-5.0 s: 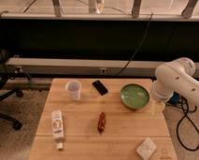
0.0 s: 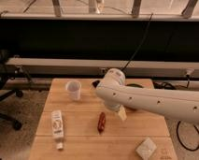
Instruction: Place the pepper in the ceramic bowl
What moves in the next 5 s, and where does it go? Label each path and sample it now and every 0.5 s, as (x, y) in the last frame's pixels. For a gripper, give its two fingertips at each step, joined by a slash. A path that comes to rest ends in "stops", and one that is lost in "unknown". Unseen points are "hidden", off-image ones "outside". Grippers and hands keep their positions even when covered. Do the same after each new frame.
red pepper: (101, 123) (101, 123) (101, 123) (101, 123) (101, 123) (101, 123) (101, 123) (101, 123) (102, 123) (106, 120) (113, 114)
robot's right gripper: (122, 120)/(103, 106) (120, 120)/(100, 108) (118, 120)/(98, 110) (116, 121)/(96, 113) (116, 122)/(96, 114) (113, 124)/(93, 117) (113, 125)/(93, 118) (109, 126)/(94, 121) (102, 125)/(98, 124) (108, 120)/(107, 120) (113, 115)/(112, 115)

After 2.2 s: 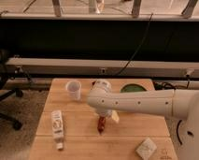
red pepper: (101, 123) (101, 123) (101, 123) (101, 124) (103, 122) (109, 117) (115, 112) (120, 107) (124, 104) (128, 100) (130, 97)
robot's right gripper: (116, 122)/(95, 115) (113, 124)/(93, 118) (112, 126)/(92, 119) (106, 126)/(95, 123) (102, 124)/(101, 123) (109, 118)/(108, 117) (116, 113)/(114, 113) (120, 109)/(119, 109) (123, 106)/(122, 105) (127, 103)/(126, 102) (130, 100)/(129, 99)

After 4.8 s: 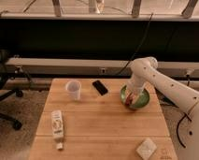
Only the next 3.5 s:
red pepper: (130, 98) (131, 96) (133, 96) (133, 96) (134, 96) (134, 96) (133, 100) (134, 100)
robot's right gripper: (129, 101)/(128, 100) (131, 99)/(130, 98) (132, 98)/(131, 98) (135, 100)/(129, 96) (138, 102)/(127, 95) (139, 102)/(127, 95) (139, 103)/(128, 95) (137, 101)/(131, 97)

